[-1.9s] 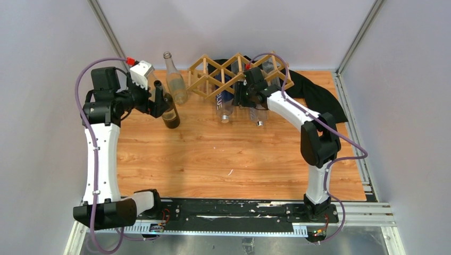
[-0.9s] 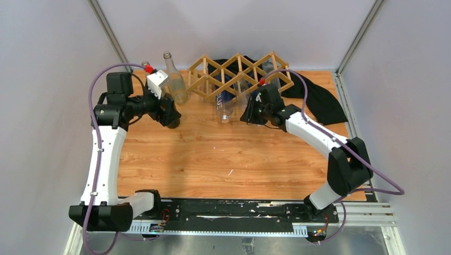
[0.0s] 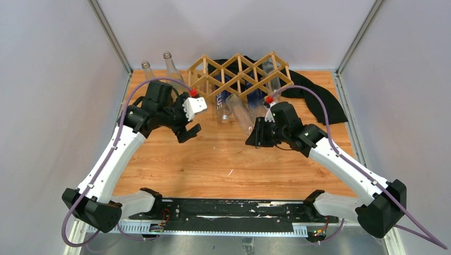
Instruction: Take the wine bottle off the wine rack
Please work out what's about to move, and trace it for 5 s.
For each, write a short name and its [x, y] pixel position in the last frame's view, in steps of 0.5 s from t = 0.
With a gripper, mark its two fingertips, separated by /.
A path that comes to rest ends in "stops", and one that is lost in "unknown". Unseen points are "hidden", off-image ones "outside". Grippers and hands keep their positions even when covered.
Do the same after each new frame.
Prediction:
tall clear glass bottle: [241, 115] [225, 134] [210, 153] [200, 155] [202, 145] [201, 142] [199, 142] [212, 141] [211, 132] [193, 119] [190, 115]
robot's left gripper: [189, 114]/[197, 135] [194, 126]/[196, 150] [197, 134]/[194, 159] [196, 143]/[193, 158] [196, 136]/[196, 152] [201, 134]/[207, 148] [205, 135]/[211, 148] [201, 126]/[212, 147] [173, 106]/[189, 119] [147, 96]/[164, 101] [141, 96]/[159, 99]
robot's right gripper: [246, 143]/[252, 143] [237, 160]/[243, 158] [220, 171]/[225, 168] [213, 172]/[217, 169] [212, 165]/[227, 156] [221, 140]/[237, 130] [204, 122]/[219, 114] [208, 115]/[214, 112] [203, 110]/[209, 106] [183, 102]/[189, 98] [180, 99]/[186, 95]

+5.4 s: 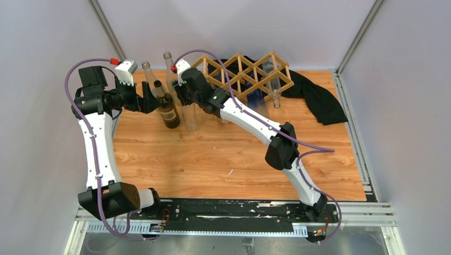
robot's left gripper: [143, 99]/[160, 103] [146, 100]/[162, 105] [147, 100]/[163, 105] [148, 102]/[163, 106] [147, 102]/[163, 106] [149, 102]/[163, 105] [152, 102]/[165, 105] stops
robot's right gripper: [179, 96]/[184, 92] [177, 92]/[182, 89] [176, 89]/[181, 85] [171, 94]/[186, 84] [193, 86]/[212, 76] [260, 80]/[281, 80] [267, 97]/[285, 100] [267, 100]/[283, 103] [267, 96]/[278, 99] stops

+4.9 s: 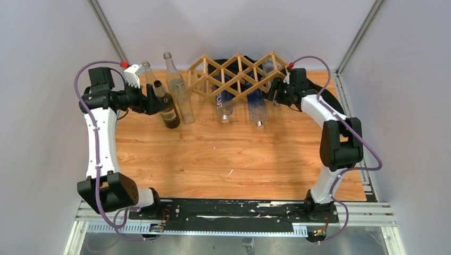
small clear glass bottle: [272, 81] [273, 84] [277, 94] [277, 109] [272, 108] [231, 125] [199, 137] [190, 138] [192, 137] [195, 137] [192, 142]
robot's left gripper: [153, 103]/[166, 106] [154, 103]/[166, 106] [156, 103]/[168, 107] [162, 102]/[174, 107] [175, 104]/[186, 115] [188, 117]/[195, 139] [186, 128]/[191, 151] [186, 138]/[187, 152] [184, 136]/[188, 149] [194, 136]/[199, 148] [198, 136]/[203, 146]
robot's right gripper: [266, 97]/[277, 101] [268, 100]/[274, 102] [274, 116]/[279, 118] [281, 125]/[286, 127] [281, 125]/[286, 127] [242, 140]/[248, 139] [213, 148]/[218, 146] [205, 150]/[209, 147] [206, 142]/[220, 135] [205, 130]/[220, 122] [193, 128]/[203, 122]

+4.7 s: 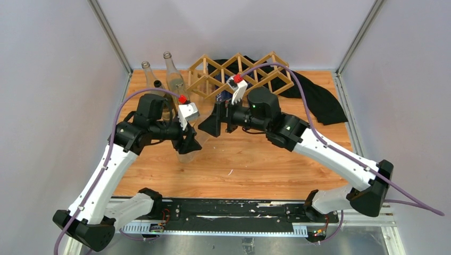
small clear glass bottle: [193, 140] [191, 143] [207, 144] [204, 134] [182, 131] [176, 127] [172, 122] stops
robot's left gripper: [197, 135]/[202, 147] [197, 136]/[203, 146] [188, 123]/[199, 140] [152, 111]/[169, 118] [122, 114]/[142, 114] [119, 115]/[139, 115] [119, 115]/[139, 115] [120, 114]/[140, 115] [121, 114]/[141, 114] [123, 113]/[143, 113] [126, 112]/[145, 112]
robot's right gripper: [198, 127]/[213, 119] [193, 127]/[204, 122] [201, 131]/[213, 124] [195, 124]/[208, 115] [169, 126]/[180, 115] [164, 125]/[175, 115] [161, 121]/[172, 111] [160, 120]/[172, 111] [161, 118]/[177, 105] [198, 105]/[219, 97] [217, 109]/[236, 107]

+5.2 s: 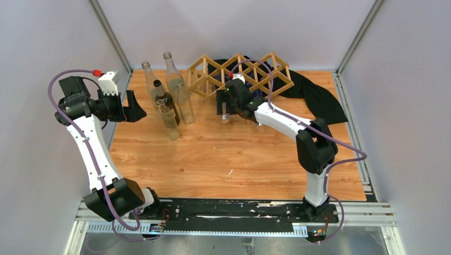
blue square BLU bottle: [224, 97] [223, 96] [222, 95] [223, 98] [227, 107] [231, 121] [232, 133] [229, 147] [220, 156] [214, 158] [210, 158]
robot's left gripper: [127, 112]/[146, 113] [128, 112]/[147, 113] [128, 112]/[147, 114] [128, 112]/[147, 115] [130, 112]/[148, 116] [145, 113]/[161, 120] [170, 120]/[181, 135] [192, 135]/[193, 157] [205, 142]/[202, 163] [209, 144]/[206, 165] [209, 148]/[207, 170]
robot's right gripper: [218, 109]/[237, 108] [215, 108]/[232, 108] [217, 103]/[231, 107] [221, 105]/[233, 108] [225, 118]/[237, 120] [233, 135]/[245, 137] [240, 147]/[252, 149] [236, 151]/[247, 152] [226, 154]/[237, 154] [221, 155]/[232, 156] [219, 151]/[229, 152]

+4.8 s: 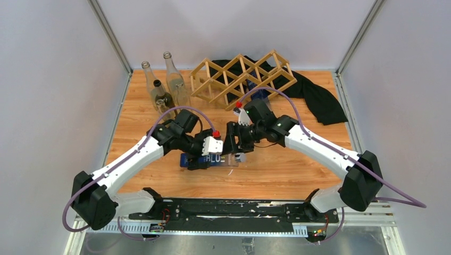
blue square BLU bottle: [211, 159] [209, 157] [207, 153] [206, 139] [209, 142] [209, 145] [214, 144] [216, 137] [206, 122] [199, 111] [198, 110]
robot's left gripper: [210, 147]/[207, 168] [208, 148]/[208, 167] [208, 147]/[209, 162] [206, 137]/[209, 150] [213, 144]/[214, 156] [213, 148]/[212, 159] [210, 141]/[210, 159] [167, 113]/[181, 125] [148, 112]/[165, 119] stops
robot's right gripper: [220, 154]/[231, 155] [219, 149]/[229, 151] [219, 144]/[232, 147] [232, 128]/[243, 129] [219, 138]/[228, 127] [204, 144]/[213, 128] [203, 143]/[209, 132] [212, 134]/[222, 124] [196, 114]/[207, 105] [188, 105]/[200, 97] [185, 103]/[202, 94]

